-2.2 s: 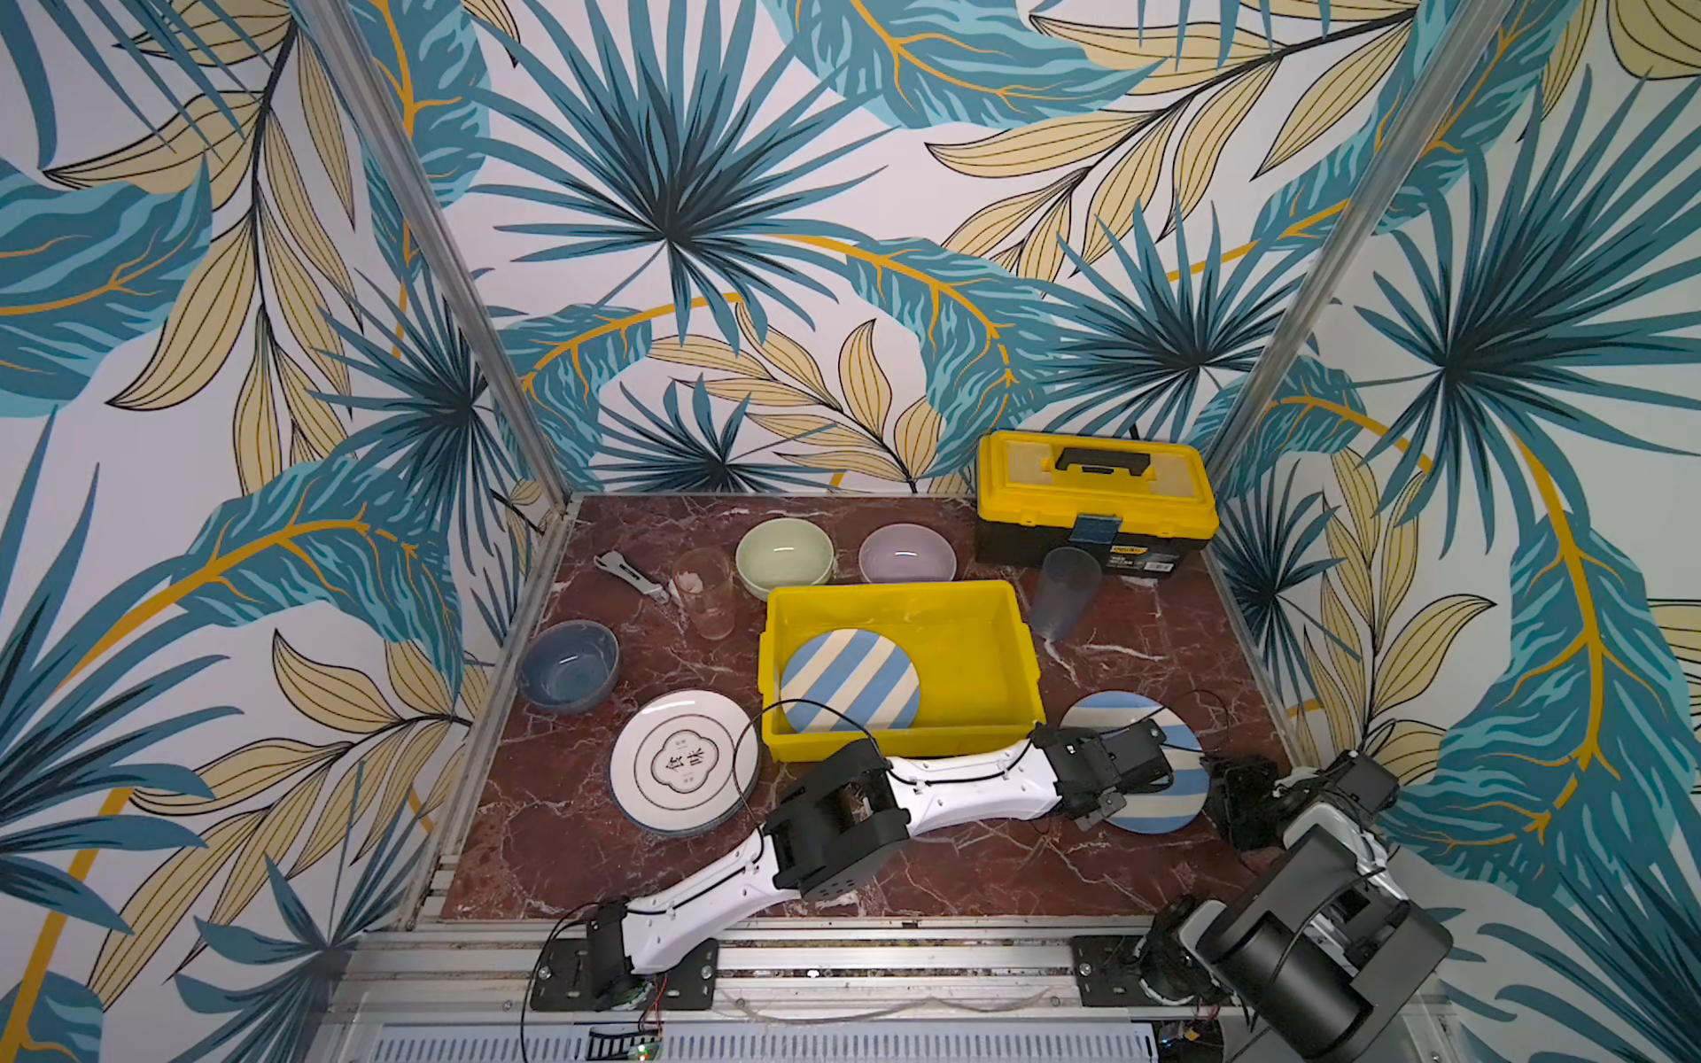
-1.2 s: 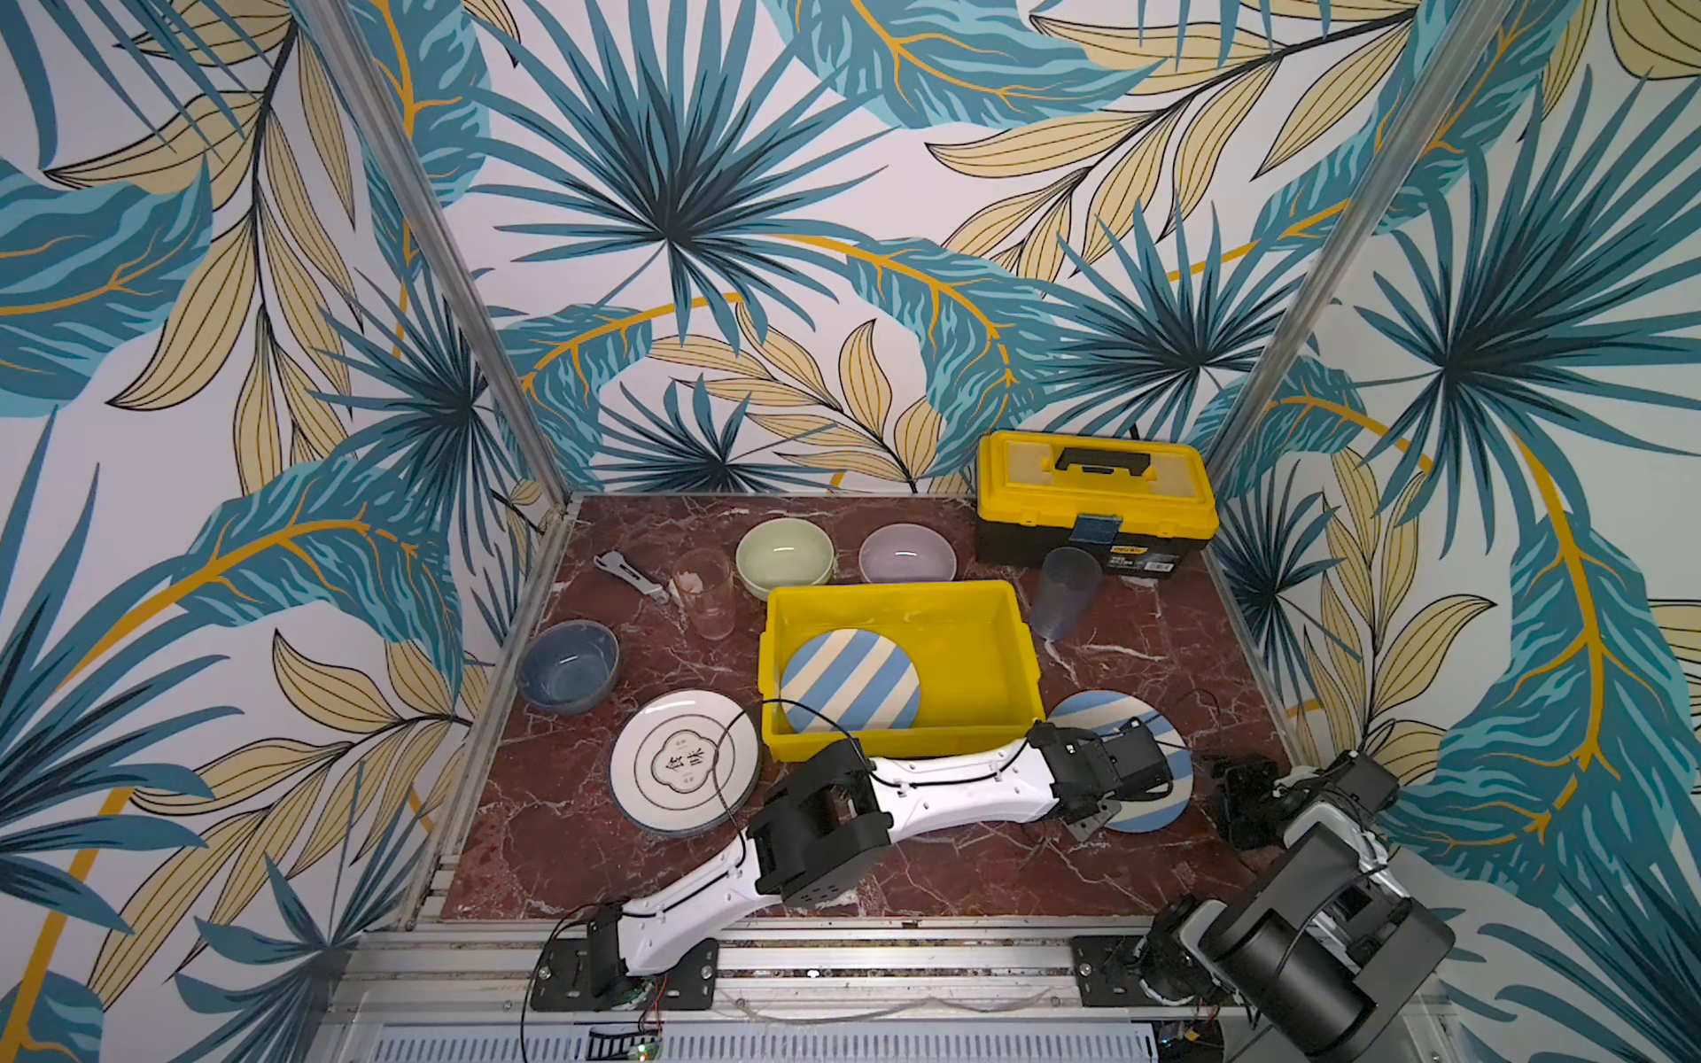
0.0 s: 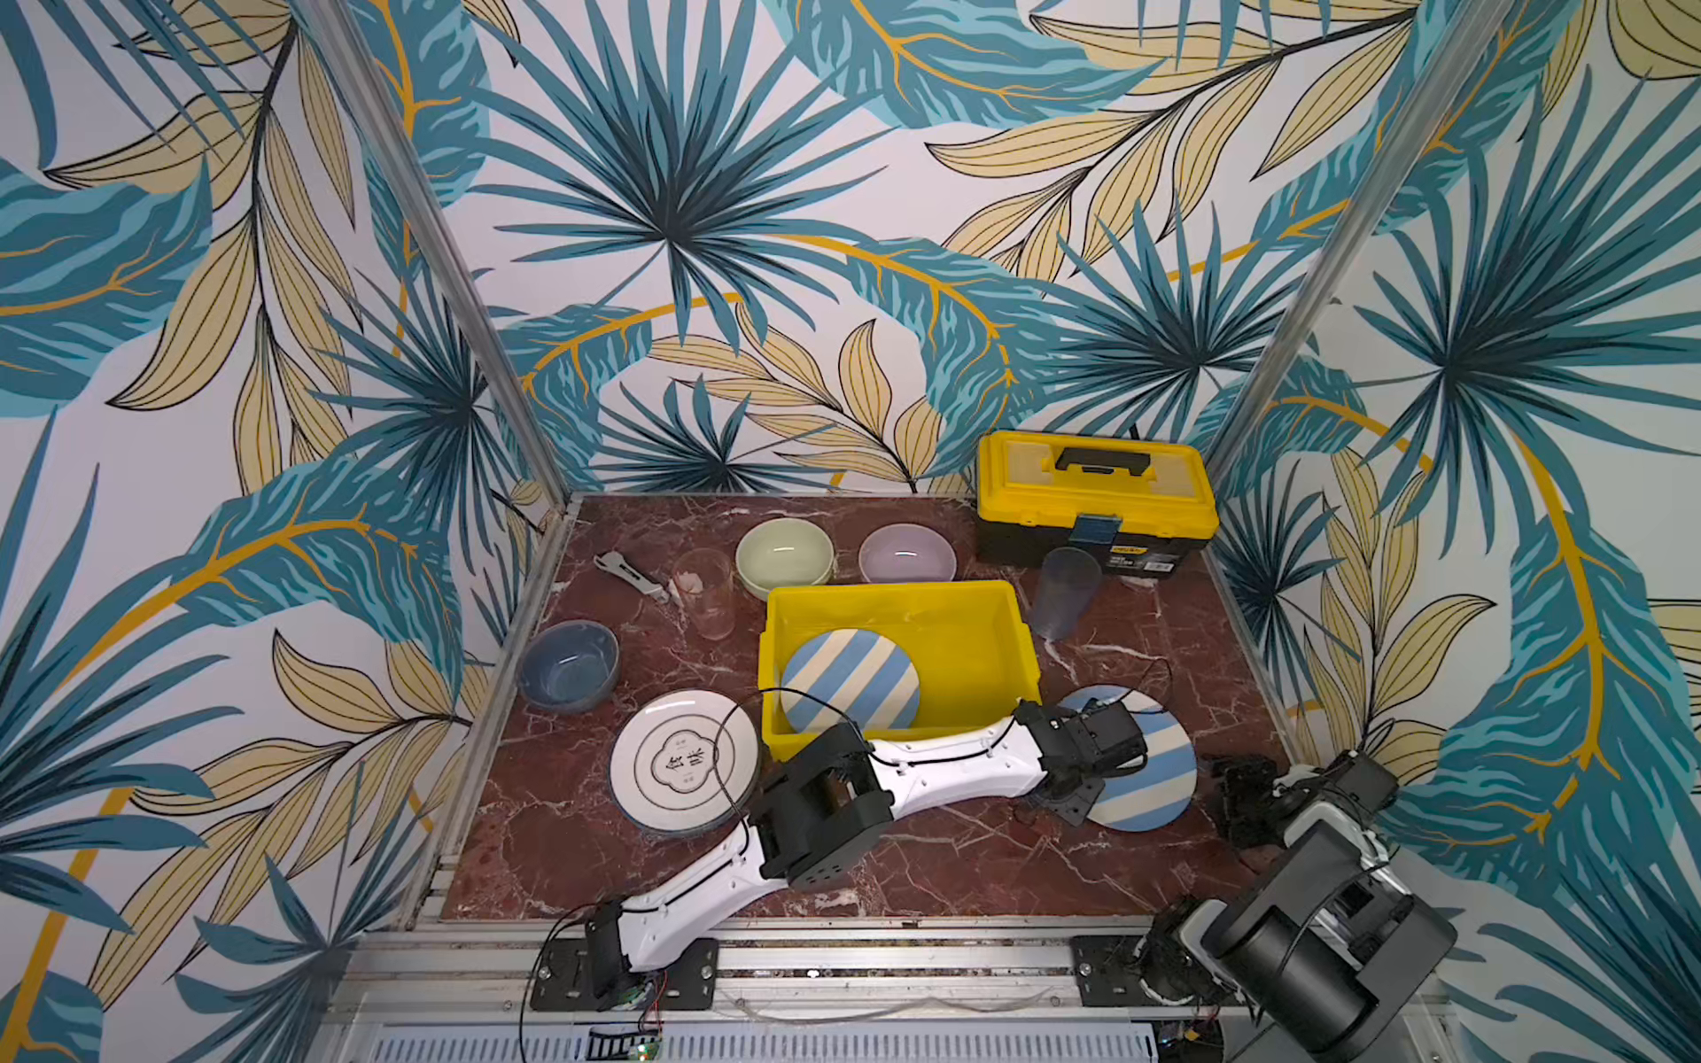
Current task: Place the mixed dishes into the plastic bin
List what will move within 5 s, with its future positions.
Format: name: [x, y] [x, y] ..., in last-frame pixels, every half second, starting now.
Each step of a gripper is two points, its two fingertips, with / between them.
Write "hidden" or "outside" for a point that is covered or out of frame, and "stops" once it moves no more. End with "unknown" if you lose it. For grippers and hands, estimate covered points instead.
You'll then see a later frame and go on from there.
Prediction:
robot's left gripper: [1045, 787]/[1070, 803] [1047, 789]/[1071, 805] [1049, 790]/[1077, 807] [1055, 774]/[1084, 790] [1058, 770]/[1086, 786] [1062, 776]/[1083, 790] [1063, 777]/[1083, 791] [1068, 779]/[1087, 795] [1111, 711]/[1128, 725] [1103, 731]/[1118, 745] [1100, 739]/[1114, 757]

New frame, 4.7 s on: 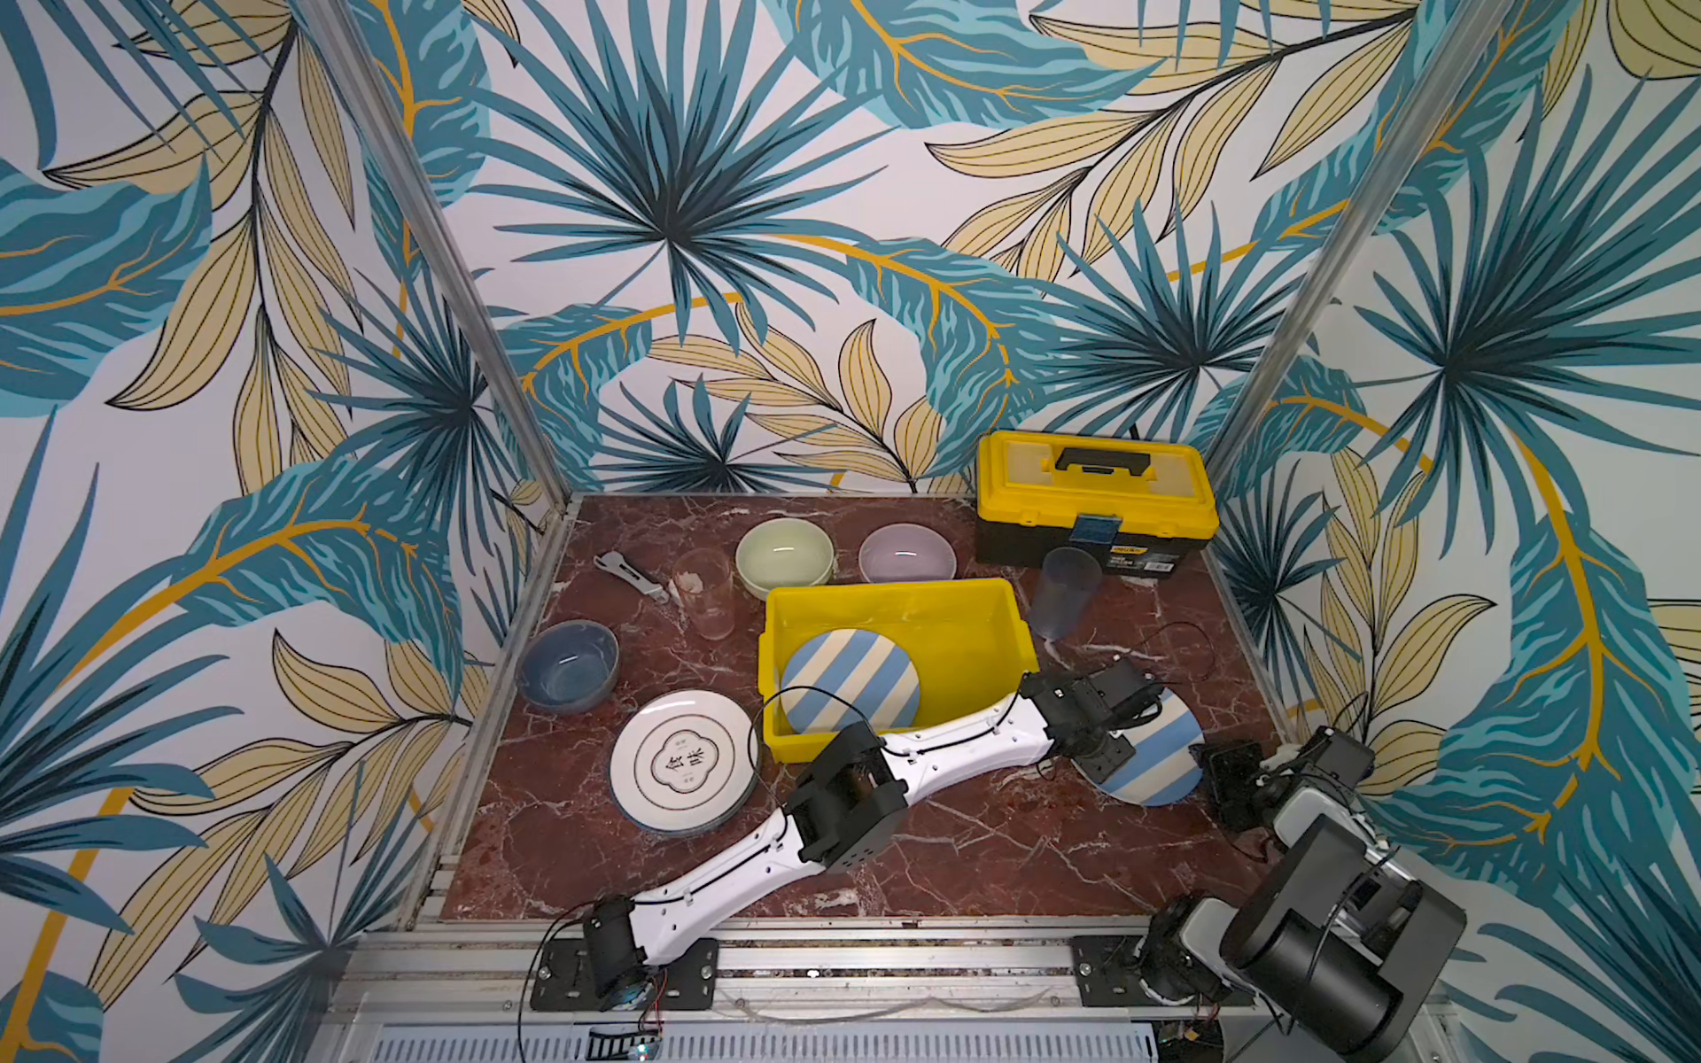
blue striped plate: [1135, 739] [1126, 733] [1111, 723] [1108, 720] [1108, 720] [1108, 720] [1100, 715] [1087, 706] [1074, 696] [1070, 684] [1068, 675]
robot's left gripper: [1098, 739]/[1112, 754] [1098, 740]/[1112, 758] [1104, 699]/[1121, 716] [1069, 667]/[1089, 683] [905, 608]/[939, 622] [825, 595]/[860, 601] [817, 595]/[852, 601] [819, 596]/[854, 601] [773, 635]/[809, 637] [746, 644]/[782, 645] [740, 661]/[773, 663]
robot's right gripper: [1192, 748]/[1200, 779] [1182, 755]/[1187, 773] [1176, 751]/[1178, 757] [1178, 737]/[1178, 739] [1182, 732]/[1190, 758] [1175, 734]/[1180, 753] [1158, 732]/[1163, 749] [1134, 710]/[1138, 726] [1127, 698]/[1132, 715] [1124, 695]/[1130, 711] [1110, 698]/[1115, 711]

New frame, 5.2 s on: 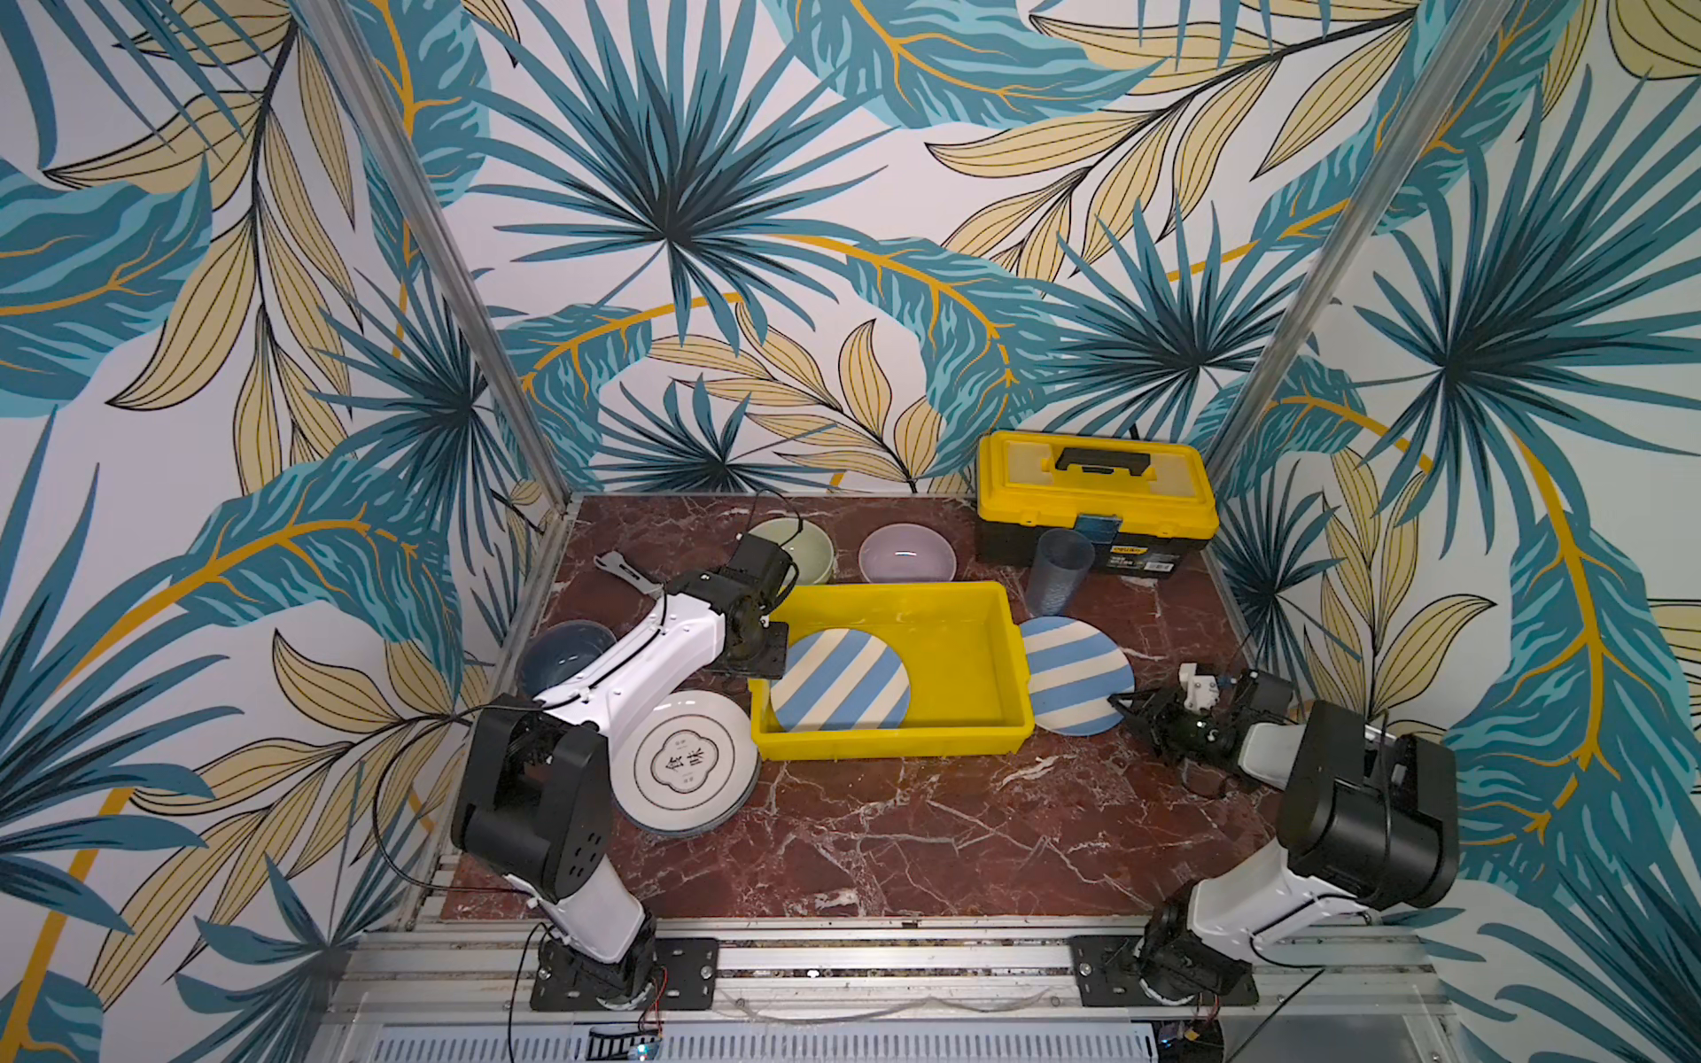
blue striped plate: [1068, 675] [1068, 666] [1068, 659] [1093, 655] [1125, 624] [1011, 617] [885, 638] [840, 652] [841, 669] [847, 678] [854, 687]
robot's right gripper: [1109, 699]/[1114, 711] [1116, 676]/[1120, 689] [1107, 666]/[1109, 672] [1135, 667]/[1137, 668] [1188, 642]/[1190, 644] [1073, 602]/[1075, 603] [930, 615]/[931, 615] [884, 632]/[885, 632] [884, 654]/[885, 655] [879, 669]/[888, 672] [889, 683]/[910, 687]

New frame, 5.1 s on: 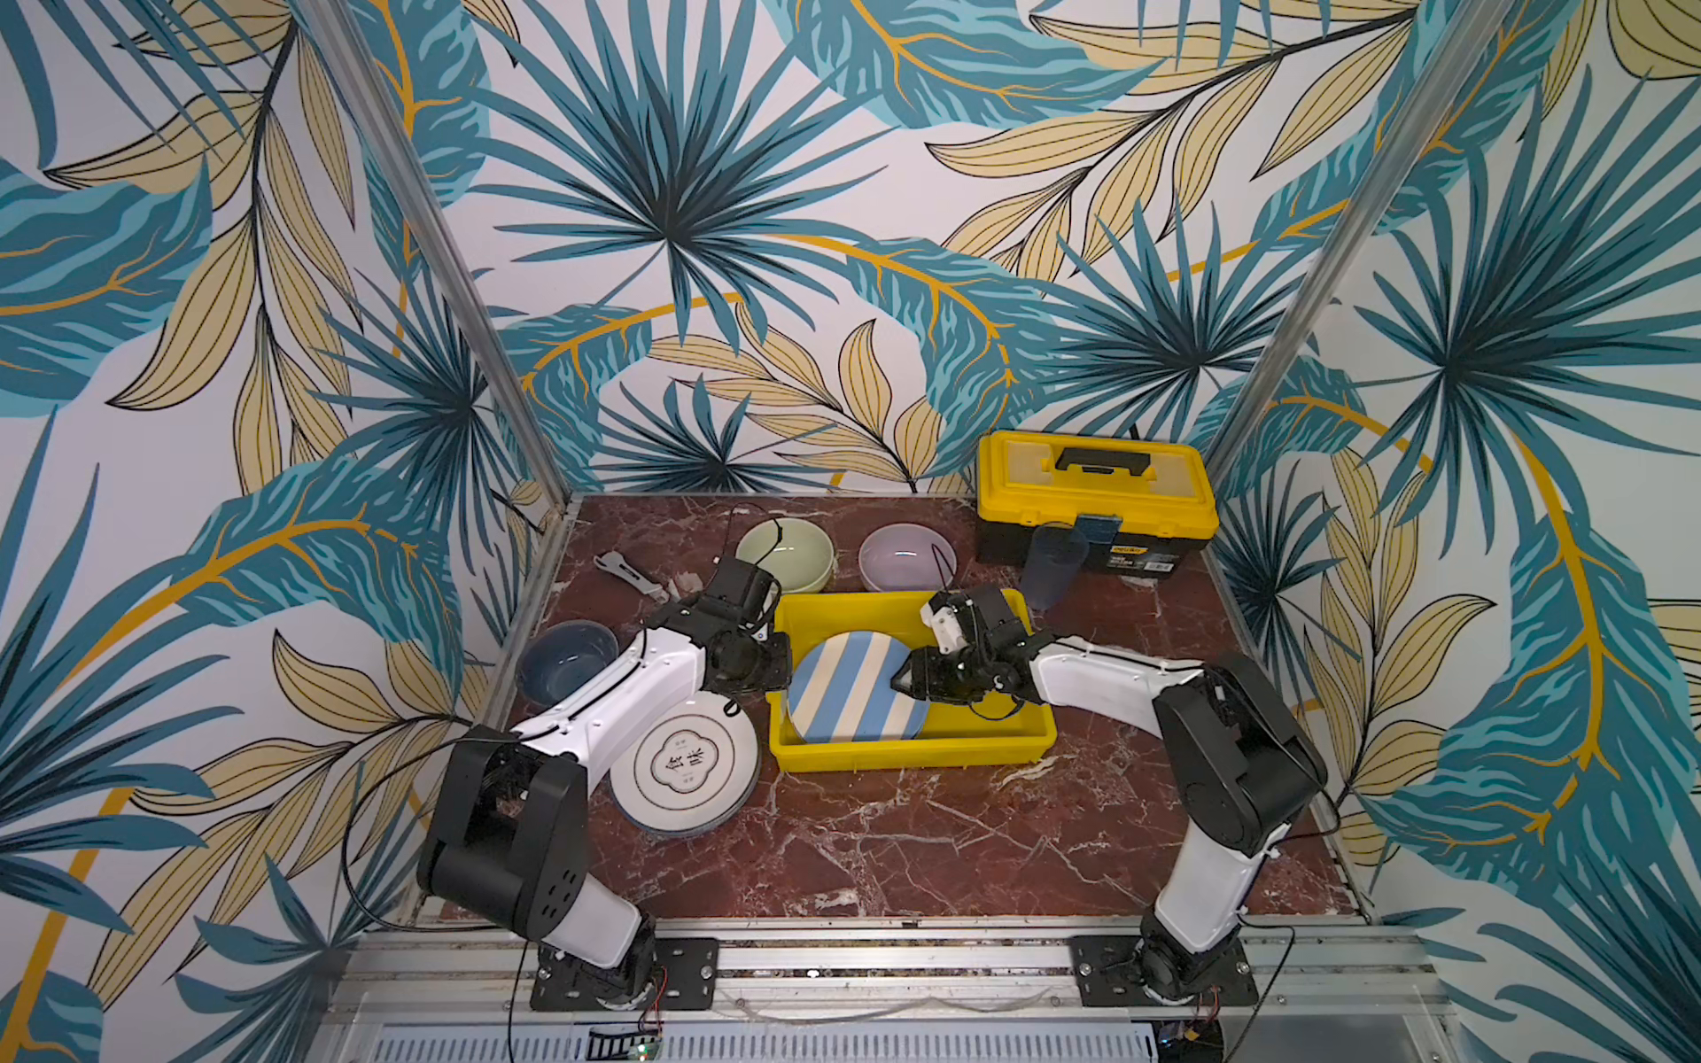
robot's left gripper: [771, 678]/[790, 675] [786, 678]/[803, 676] [804, 667]/[823, 666] [734, 644]/[766, 637] [628, 743]/[663, 720] [614, 783]/[655, 746] [614, 785]/[650, 752] [623, 778]/[653, 750] [570, 779]/[613, 741] [598, 782]/[628, 754] [607, 773]/[635, 748]
robot's right gripper: [892, 683]/[918, 687] [910, 667]/[946, 668] [917, 662]/[950, 663] [868, 657]/[897, 653] [784, 696]/[812, 684] [729, 708]/[756, 695] [726, 725]/[755, 711] [716, 734]/[742, 721] [711, 726]/[740, 710] [715, 730]/[745, 714] [726, 733]/[753, 716]

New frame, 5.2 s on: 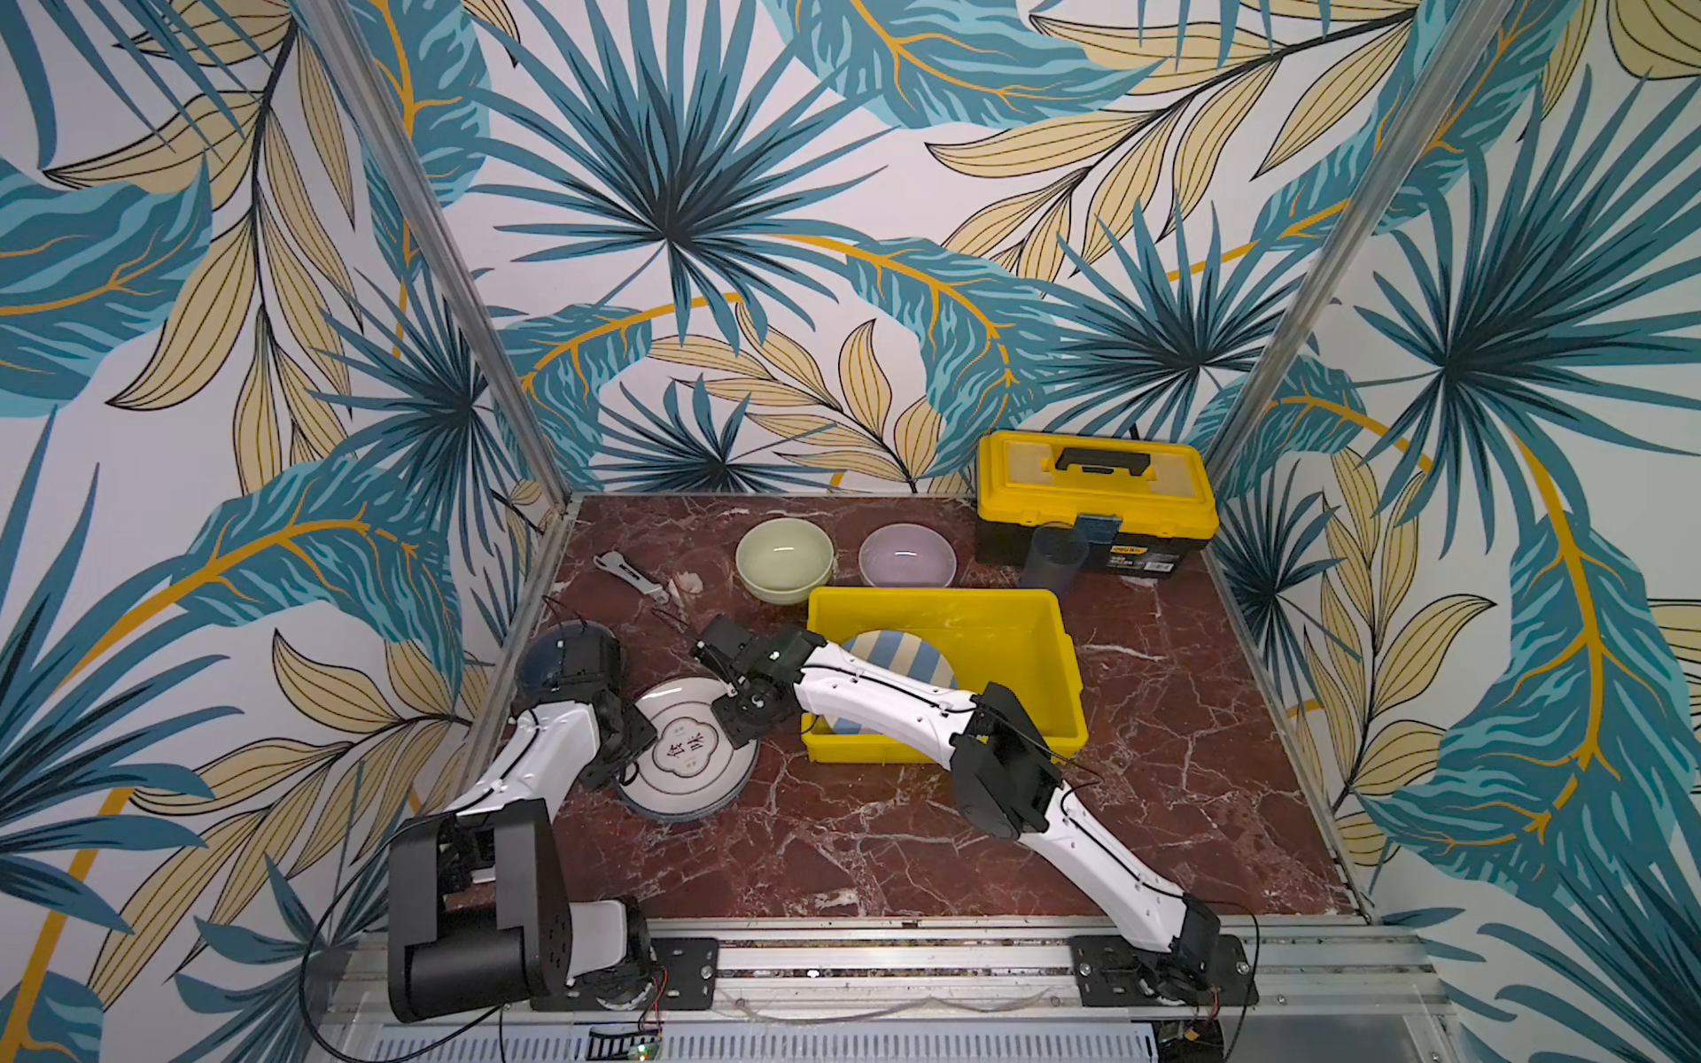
robot's right gripper: [729, 730]/[758, 713] [730, 725]/[755, 709] [730, 725]/[756, 710] [711, 713]/[734, 703] [724, 696]/[752, 683] [730, 705]/[758, 692] [730, 706]/[755, 695] [728, 700]/[754, 693] [730, 696]/[752, 691] [713, 680]/[734, 677] [705, 688]/[724, 685]

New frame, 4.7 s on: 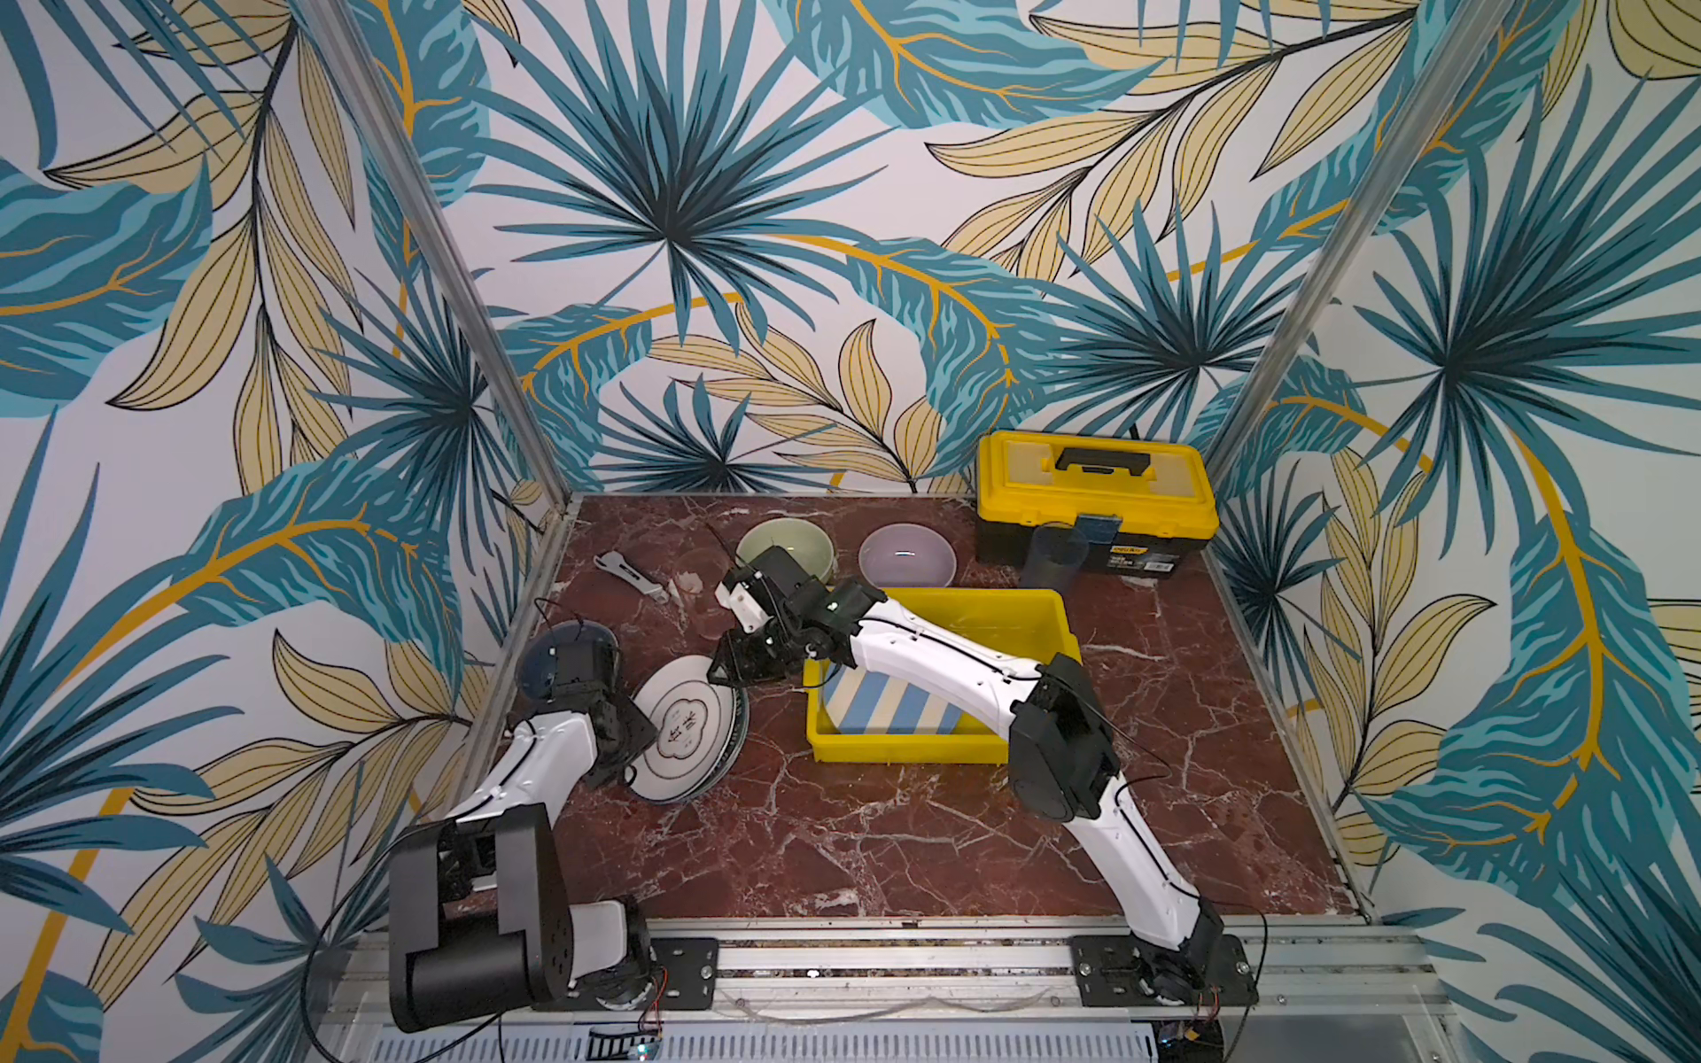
white plate with black emblem: [678, 725] [677, 732] [688, 736] [746, 688] [803, 640] [856, 623] [883, 642] [895, 652] [894, 670] stops
robot's left gripper: [620, 762]/[644, 740] [625, 763]/[648, 742] [625, 764]/[649, 742] [626, 759]/[656, 731] [633, 734]/[666, 706] [655, 718]/[690, 696] [709, 693]/[743, 681] [761, 681]/[788, 674] [802, 672]/[823, 669] stops
robot's right gripper: [707, 679]/[726, 676] [708, 693]/[724, 690] [733, 702]/[736, 702] [747, 697]/[750, 697] [827, 626]/[829, 626] [922, 621]/[924, 622] [938, 634]/[940, 635] [953, 650]/[955, 651] [951, 672]/[953, 673] [942, 678]/[948, 681] [948, 691]/[964, 696]

